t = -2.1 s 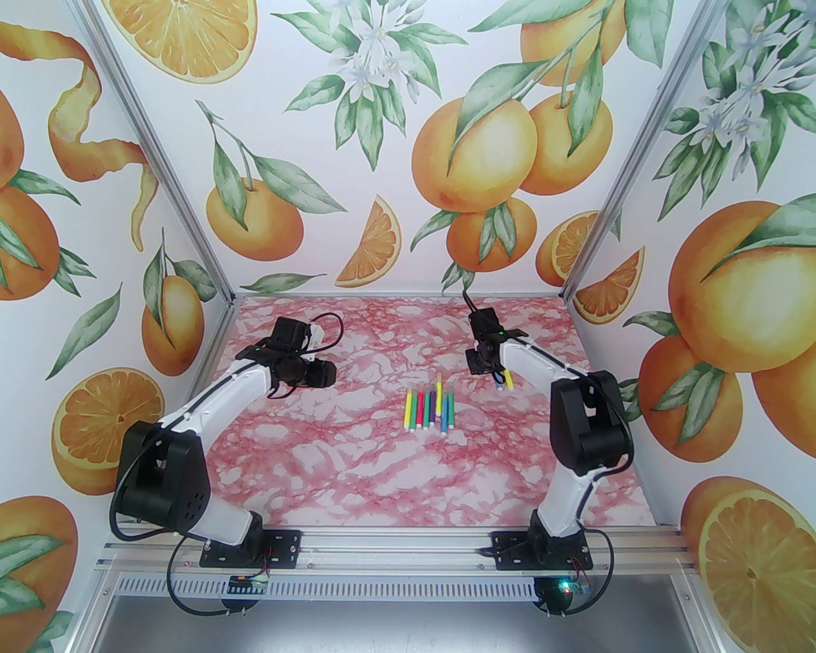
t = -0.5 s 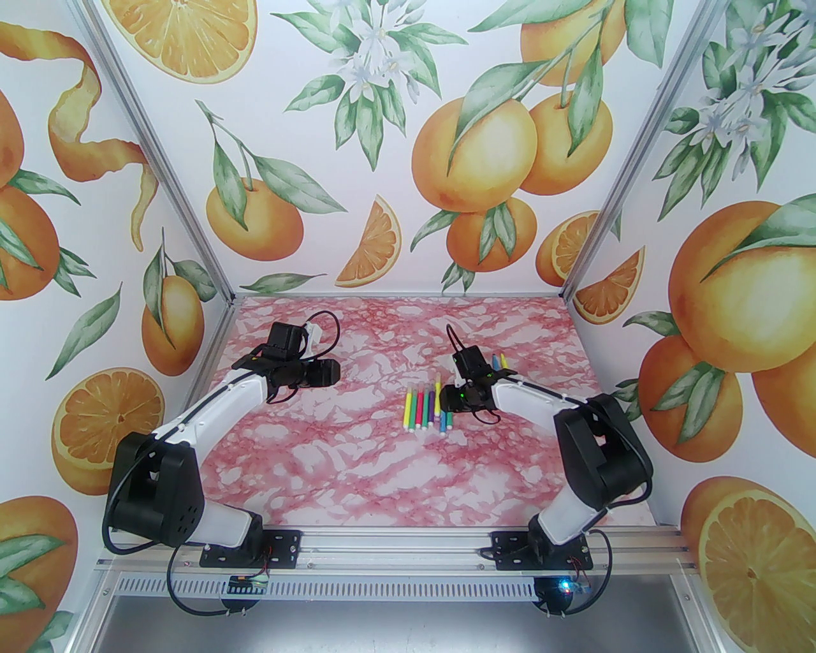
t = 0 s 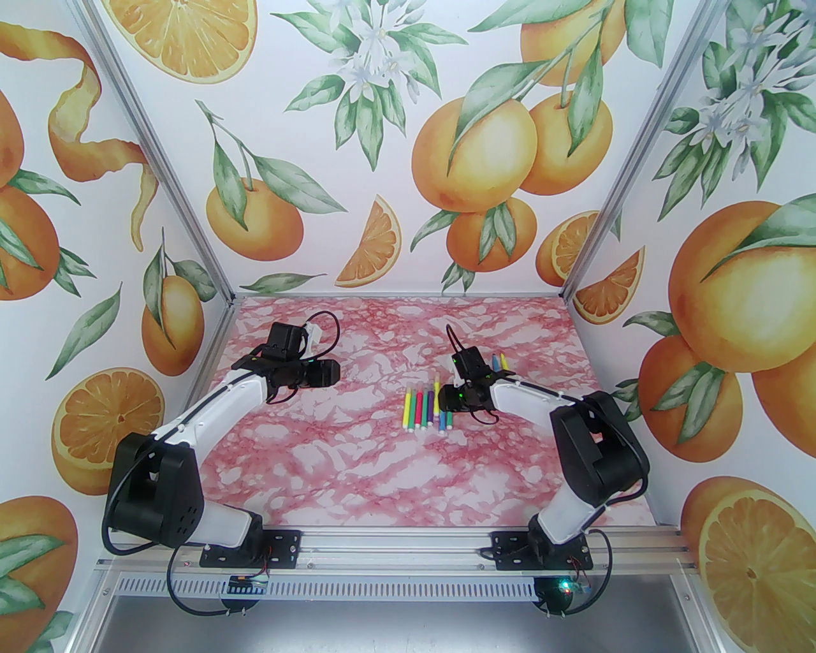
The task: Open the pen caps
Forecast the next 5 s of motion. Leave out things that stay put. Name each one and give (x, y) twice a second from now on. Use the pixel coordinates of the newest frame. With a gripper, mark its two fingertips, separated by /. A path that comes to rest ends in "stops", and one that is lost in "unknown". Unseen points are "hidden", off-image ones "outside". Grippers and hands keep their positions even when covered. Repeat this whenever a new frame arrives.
green pen: (450, 408) (450, 408) (455, 408) (460, 408) (460, 408) (459, 408) (458, 408) (445, 396) (433, 393) (423, 393) (417, 393)
clear cap of green pen: hidden hidden hidden hidden hidden hidden hidden (435, 376) (427, 375) (417, 373) (411, 372)
left gripper: (338, 381)/(339, 369) (338, 381)/(339, 369) (338, 383)/(339, 370) (337, 383)/(338, 370) (336, 383)/(337, 370) (337, 383)/(338, 370) (345, 380)/(346, 368) (363, 379)/(364, 365) (381, 378)/(382, 363) (398, 377)/(398, 362) (409, 376)/(409, 361)
right gripper: (446, 409)/(447, 399) (446, 409)/(449, 399) (449, 413)/(455, 406) (453, 415)/(463, 409) (453, 415)/(465, 412) (455, 413)/(462, 412) (455, 412)/(461, 411) (443, 405)/(447, 401) (432, 402)/(436, 397) (423, 401)/(427, 396) (417, 400)/(421, 395)

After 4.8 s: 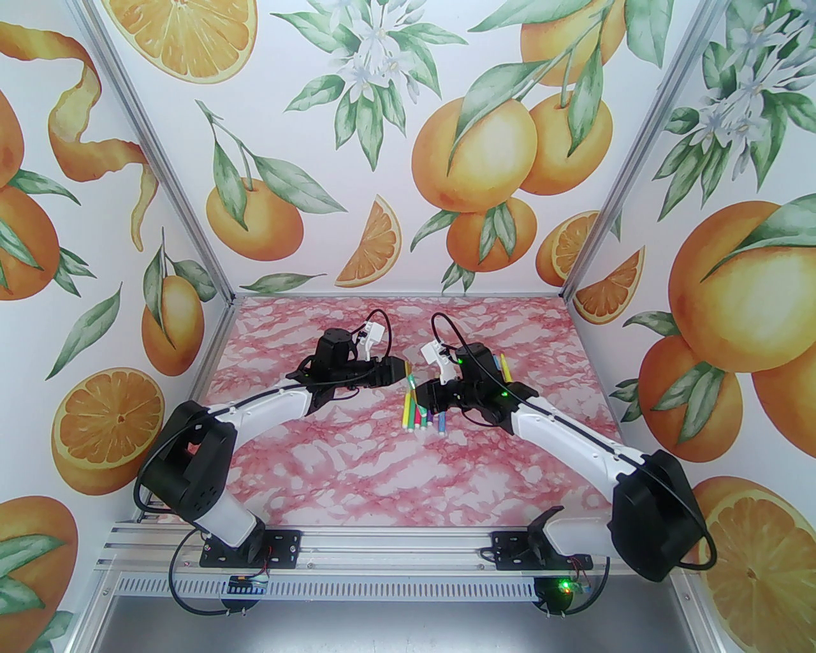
green pen: (417, 393) (417, 393) (416, 393) (416, 393) (415, 394) (416, 395) (416, 399) (416, 403) (423, 410) (445, 383) (471, 375)
clear cap of green pen: (411, 372) (411, 372) (409, 372) (409, 372) (409, 372) (411, 372) (401, 365) (392, 359) (379, 346) hidden hidden
left gripper: (408, 376)/(408, 361) (412, 375)/(412, 361) (413, 374)/(413, 362) (413, 372)/(413, 363) (414, 372)/(414, 365) (416, 371)/(416, 366) (406, 364)/(406, 359) (396, 356)/(396, 351) (382, 345)/(382, 340) (355, 368)/(356, 364) (343, 379)/(346, 377)
right gripper: (417, 400)/(421, 395) (417, 400)/(421, 395) (416, 400)/(420, 395) (414, 400)/(418, 395) (414, 400)/(417, 395) (413, 403)/(418, 398) (414, 408)/(419, 403) (415, 412)/(419, 407) (423, 420)/(427, 415) (443, 393)/(448, 389) (469, 382)/(474, 380)

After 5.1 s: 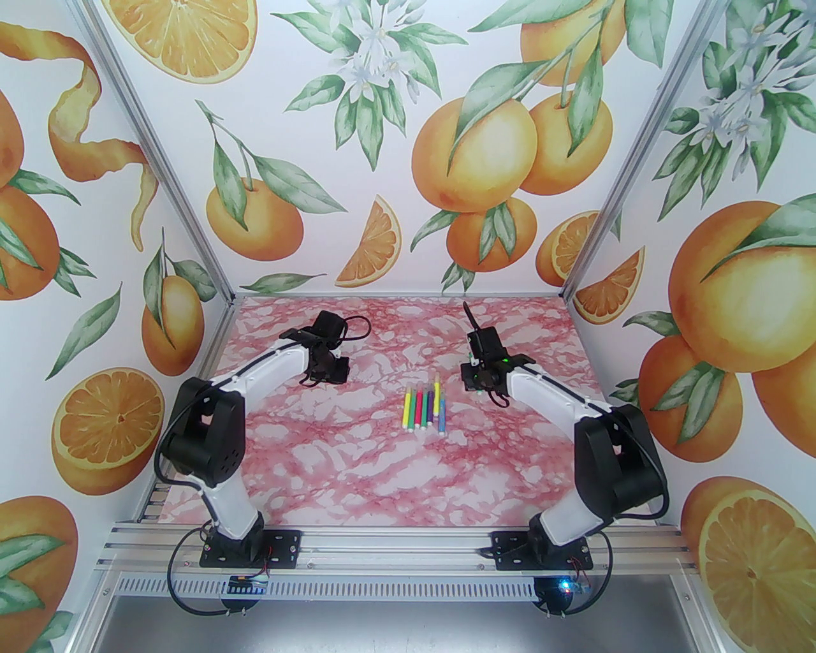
right gripper: (474, 381)/(479, 380) (479, 379)/(485, 377) (482, 376)/(487, 375) (486, 374)/(491, 373) (485, 375)/(493, 373) (485, 375)/(495, 374) (482, 376)/(494, 374) (480, 377)/(491, 375) (477, 377)/(488, 375) (458, 395)/(465, 389) (446, 409)/(451, 401)

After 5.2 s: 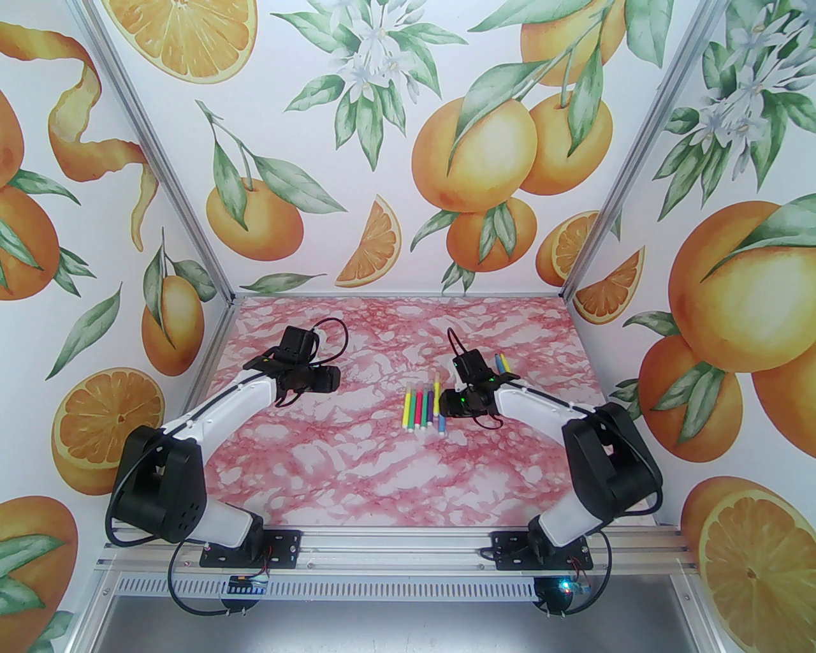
light blue pen: (442, 413) (442, 413) (445, 413) (447, 412) (449, 412) (449, 412) (449, 412) (450, 410) (443, 405) (425, 401) (416, 399)
clear cap of light blue pen: (442, 395) (442, 395) hidden hidden hidden hidden hidden hidden hidden (419, 383) (409, 380)
left gripper: (337, 388)/(339, 376) (338, 386)/(340, 375) (338, 387)/(340, 375) (338, 387)/(340, 376) (338, 388)/(339, 376) (338, 388)/(339, 376) (337, 387)/(339, 375) (342, 385)/(343, 373) (361, 383)/(362, 370) (385, 379)/(385, 366) (397, 375)/(397, 361)
right gripper: (442, 413)/(447, 404) (436, 421)/(442, 412) (438, 420)/(446, 413) (439, 419)/(450, 414) (441, 418)/(454, 416) (445, 416)/(453, 415) (446, 416)/(452, 415) (447, 415)/(452, 413) (441, 412)/(446, 409) (424, 410)/(428, 405) (415, 407)/(419, 402)

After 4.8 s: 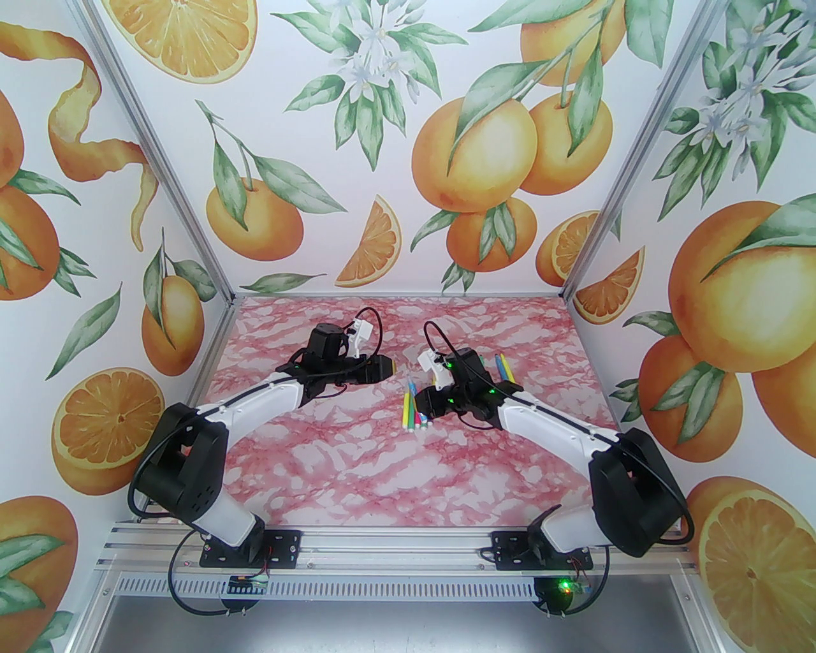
clear cap of light blue pen: (411, 381) (406, 378) (401, 376) (399, 375) (399, 374) (399, 372) (400, 370) (402, 372) (402, 372) (392, 358) hidden
left gripper: (395, 375)/(395, 361) (399, 375)/(399, 361) (403, 375)/(403, 361) (403, 375)/(403, 361) (403, 374)/(403, 361) (404, 370)/(404, 365) (404, 367)/(404, 362) (407, 369)/(407, 363) (407, 369)/(407, 363) (397, 356)/(397, 351) (381, 359)/(381, 355)
right gripper: (417, 408)/(421, 403) (413, 405)/(417, 400) (409, 402)/(413, 397) (406, 402)/(410, 397) (404, 401)/(408, 396) (403, 399)/(408, 394) (404, 398)/(409, 393) (408, 406)/(413, 400) (409, 407)/(414, 402) (411, 412)/(416, 407) (425, 403)/(431, 399)

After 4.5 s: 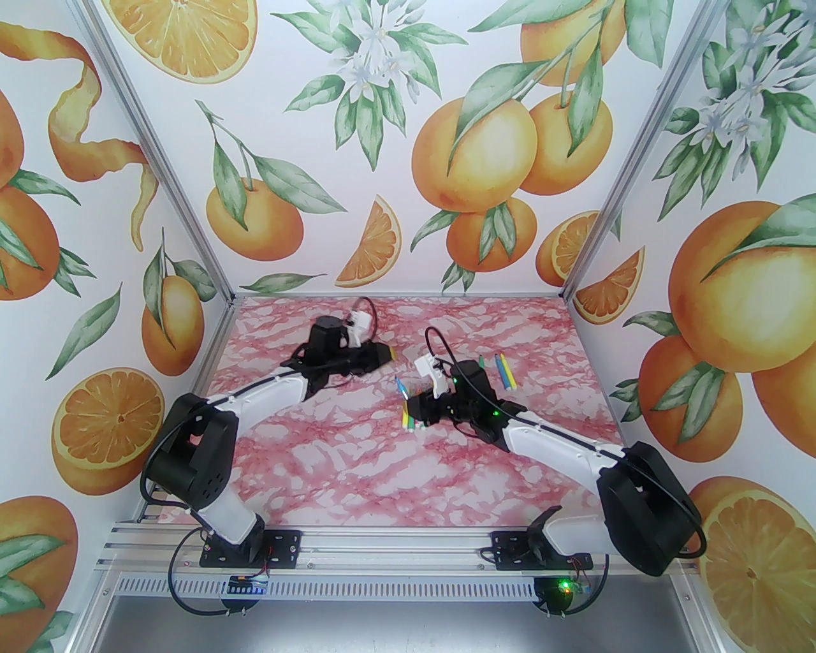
light blue pen: (412, 403) (427, 393) (443, 384) (457, 376) (465, 374) (472, 372) (475, 372) (478, 372) (480, 372) (484, 371) (487, 371)
left gripper: (396, 356)/(396, 351) (381, 359)/(381, 355) (365, 363)/(366, 359) (351, 367)/(353, 364) (348, 375)/(350, 372) (344, 380)/(347, 378) (341, 382)/(345, 382) (339, 383)/(345, 383) (339, 381)/(347, 379) (344, 374)/(351, 370) (347, 370)/(352, 362)
right gripper: (411, 412)/(416, 407) (426, 403)/(431, 399) (441, 395)/(446, 390) (454, 387)/(459, 383) (463, 382)/(468, 380) (469, 378)/(474, 376) (472, 375)/(477, 374) (475, 374)/(480, 372) (476, 374)/(482, 372) (480, 374)/(487, 372) (481, 374)/(491, 372)

